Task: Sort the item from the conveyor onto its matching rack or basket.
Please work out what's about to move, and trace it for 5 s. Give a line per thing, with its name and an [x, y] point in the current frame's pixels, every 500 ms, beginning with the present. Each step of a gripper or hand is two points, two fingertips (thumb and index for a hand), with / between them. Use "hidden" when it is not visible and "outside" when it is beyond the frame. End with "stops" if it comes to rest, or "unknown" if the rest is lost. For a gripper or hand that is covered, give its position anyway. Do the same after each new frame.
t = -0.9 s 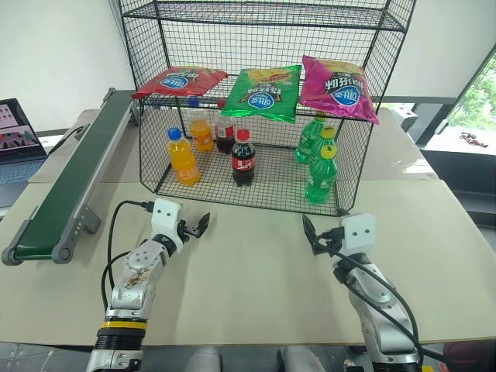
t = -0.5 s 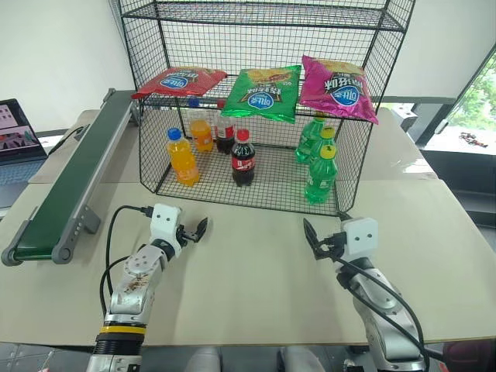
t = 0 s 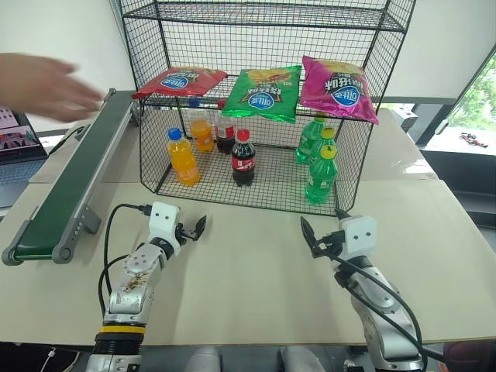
red chip bag: [180, 81] [53, 104] [111, 84] [99, 115] [86, 134] [81, 153] [63, 179] [47, 213] [39, 235] [41, 204] [127, 95]
left gripper: [174, 208]/[206, 215] [175, 207]/[207, 214] [174, 207]/[206, 213] [177, 208]/[205, 216] [61, 204]/[72, 202] outside [2, 246]/[18, 271] [11, 247]/[24, 270] [18, 251]/[24, 263] [22, 191]/[24, 200] [111, 61]/[114, 70]
right gripper: [301, 215]/[336, 208] [300, 215]/[335, 208] [299, 215]/[334, 207] [293, 212]/[325, 199] [238, 213]/[257, 180] [215, 239]/[219, 192] [212, 239]/[215, 188] [212, 234]/[216, 184] [211, 230]/[217, 181] [218, 203]/[231, 162] [241, 163]/[271, 135]
human hand: [77, 67]/[103, 96] [36, 89]/[23, 87] [102, 98]/[98, 91] [61, 132]/[60, 141] outside outside outside outside outside outside outside

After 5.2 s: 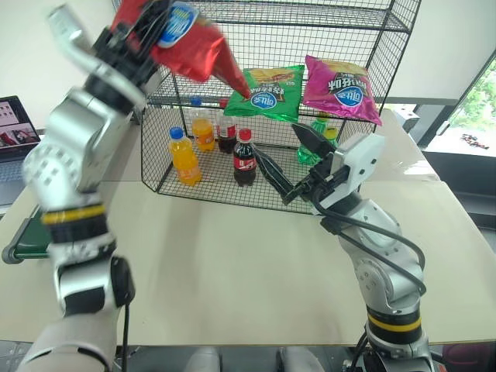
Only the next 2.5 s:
red chip bag: [183, 40] [196, 59] [188, 92] [186, 88] [185, 86] [190, 86]
left gripper: [170, 2]/[172, 9] [178, 39]/[182, 43] [171, 88]/[174, 93] [162, 80]/[165, 95] [157, 90]/[164, 113] [176, 175]/[200, 187]
right gripper: [253, 148]/[292, 124] [258, 142]/[300, 117] [260, 136]/[303, 113] [258, 134]/[301, 113] [263, 146]/[305, 128] [287, 196]/[324, 185]

